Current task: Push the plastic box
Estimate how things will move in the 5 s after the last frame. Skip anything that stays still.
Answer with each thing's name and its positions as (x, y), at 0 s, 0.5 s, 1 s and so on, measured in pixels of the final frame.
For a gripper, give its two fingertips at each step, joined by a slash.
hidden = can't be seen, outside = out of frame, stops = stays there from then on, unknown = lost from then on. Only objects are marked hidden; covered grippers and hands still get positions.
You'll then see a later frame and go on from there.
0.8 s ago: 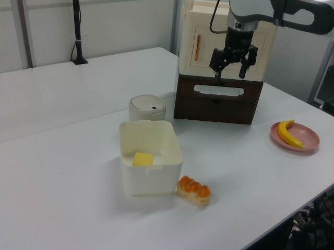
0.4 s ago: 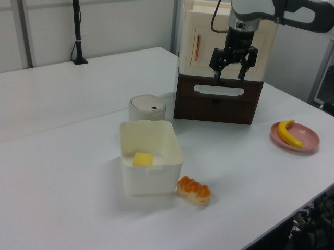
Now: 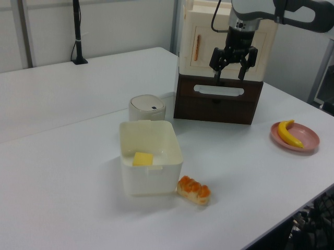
white plastic box: (150, 158) (150, 158) (150, 158) (150, 158) (150, 158) (150, 158) (149, 158) (147, 158) (136, 158) (125, 157) (117, 156)
yellow block: (142, 161) (142, 161) (142, 161) (142, 161) (142, 161) (142, 161) (142, 161) (140, 161) (130, 160) (119, 159) (113, 159)
gripper: (240, 79)/(217, 81) (232, 81)/(218, 89) (226, 103)/(227, 115) (219, 116)/(227, 128) (209, 131)/(217, 145) (194, 143)/(199, 159) (188, 141)/(192, 156) (177, 140)/(181, 156) (166, 134)/(169, 151) (156, 135)/(158, 153) (150, 133)/(151, 151)

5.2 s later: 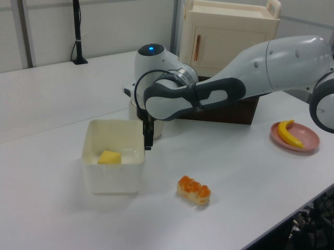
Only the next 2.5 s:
gripper: (147, 130)/(147, 148) (155, 116)/(153, 134) (214, 76)/(201, 87) (234, 76)/(210, 78) (238, 77)/(214, 78) (240, 77)/(217, 79)

